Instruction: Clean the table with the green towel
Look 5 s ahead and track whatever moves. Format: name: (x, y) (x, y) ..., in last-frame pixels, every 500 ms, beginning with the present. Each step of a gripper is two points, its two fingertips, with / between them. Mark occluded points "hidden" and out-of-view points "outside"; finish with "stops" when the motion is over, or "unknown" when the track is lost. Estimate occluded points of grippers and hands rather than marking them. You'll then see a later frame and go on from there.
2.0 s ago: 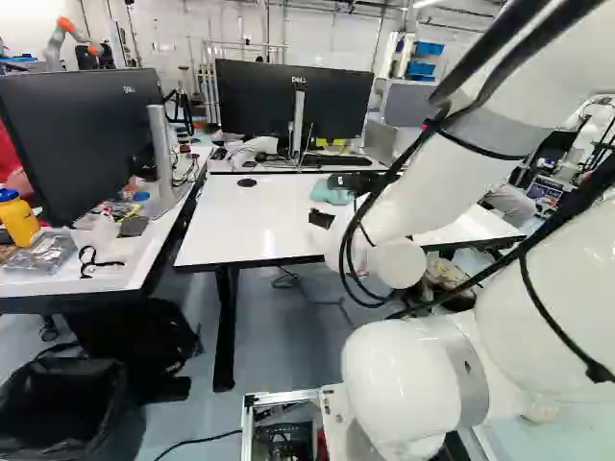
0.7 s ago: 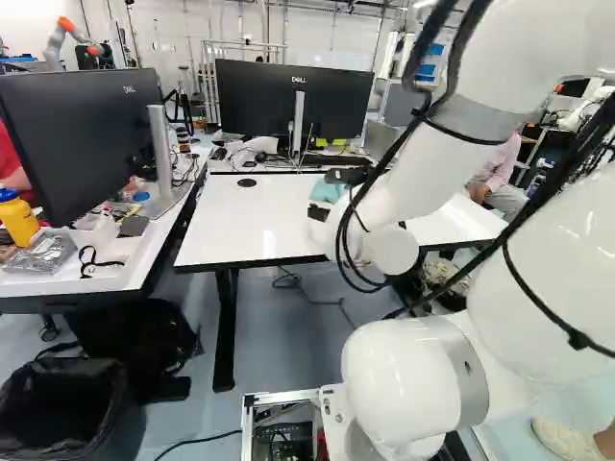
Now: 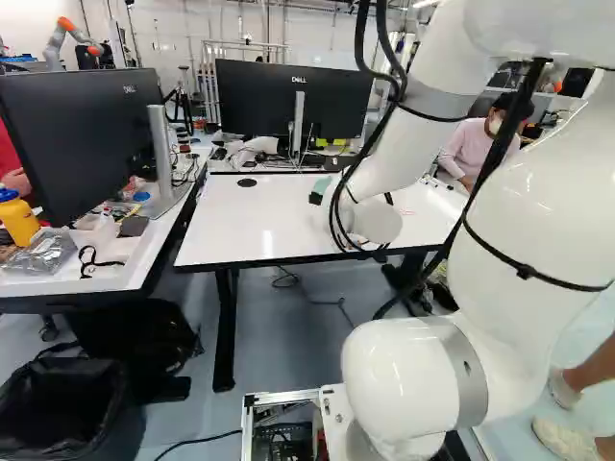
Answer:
robot's right gripper: (316, 195)/(353, 196) (320, 185)/(356, 187) (325, 174)/(360, 176) (328, 176)/(362, 178) (328, 181)/(360, 184) (325, 186)/(355, 188) (325, 186)/(355, 188) (335, 187)/(342, 188) (338, 184)/(340, 184) stops

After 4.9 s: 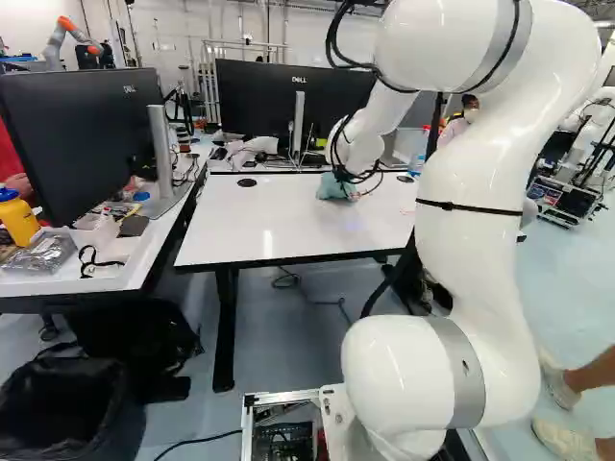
green towel: (337, 186) (346, 189) (357, 187) (363, 185) (362, 187) (362, 188) (361, 188) (361, 187) (364, 186) (370, 187) (372, 192)
robot's right gripper: (339, 181)/(341, 181) (348, 182)/(350, 182) (358, 181)/(360, 181) (365, 177)/(367, 178) (363, 184)/(366, 184) (363, 185)/(365, 185) (363, 188)/(365, 188) (361, 187)/(363, 187) (365, 184)/(367, 185) (373, 188)/(375, 188) (374, 193)/(376, 193)

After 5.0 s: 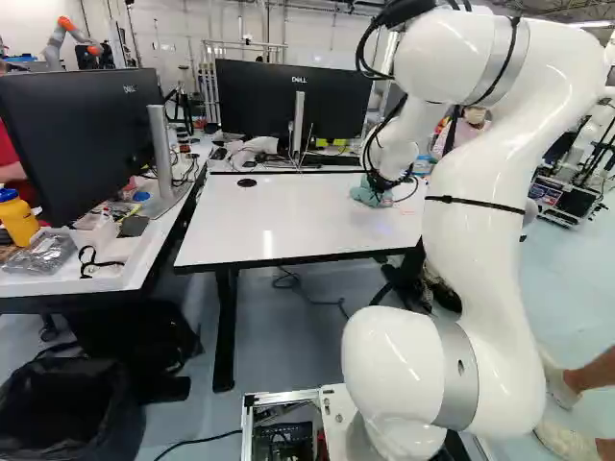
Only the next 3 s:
robot's right gripper: (374, 193)/(376, 193) (364, 194)/(366, 194) (359, 189)/(361, 189) (362, 185)/(364, 186) (370, 188)/(372, 188) (365, 191)/(367, 191) (363, 189)/(365, 189)

